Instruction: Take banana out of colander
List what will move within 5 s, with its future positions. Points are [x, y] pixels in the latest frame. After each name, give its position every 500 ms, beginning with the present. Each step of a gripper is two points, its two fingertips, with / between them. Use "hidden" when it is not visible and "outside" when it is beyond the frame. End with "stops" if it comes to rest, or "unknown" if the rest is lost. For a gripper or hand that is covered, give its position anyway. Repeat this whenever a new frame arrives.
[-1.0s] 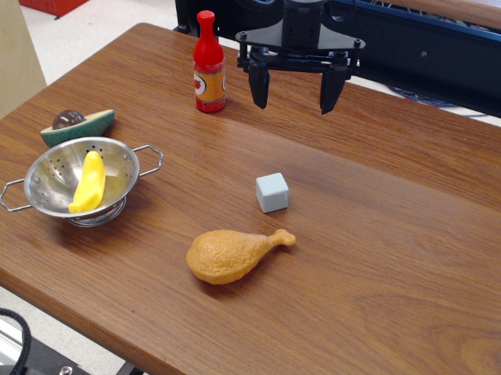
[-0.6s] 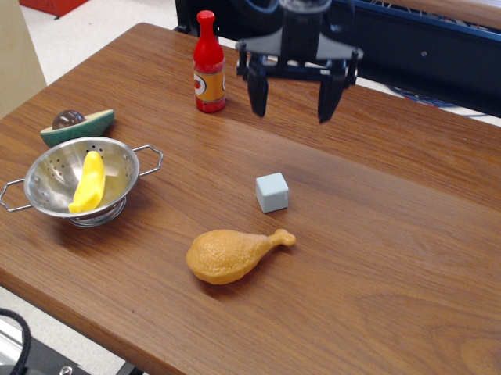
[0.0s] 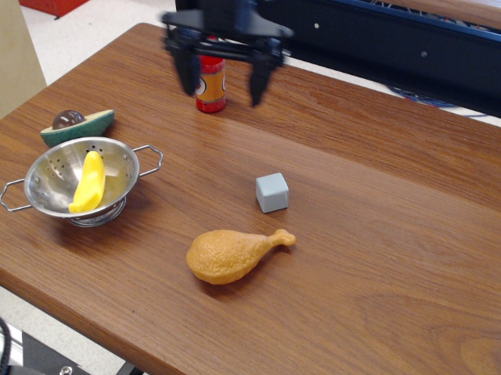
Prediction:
yellow toy banana: [89, 183] [89, 183] [89, 183] [89, 183] [89, 183] [89, 183] [93, 162] [99, 135] [149, 102] [237, 110] [286, 134]
black robot gripper: [190, 95]/[255, 105] [91, 121]/[151, 137] [43, 133]/[99, 152] [44, 161]/[102, 177] [49, 181]/[108, 193] [51, 196]/[112, 202] [63, 177]/[116, 179] [78, 149]/[122, 150] [132, 121]/[171, 118] [220, 126]/[254, 126] [268, 146]/[300, 148]

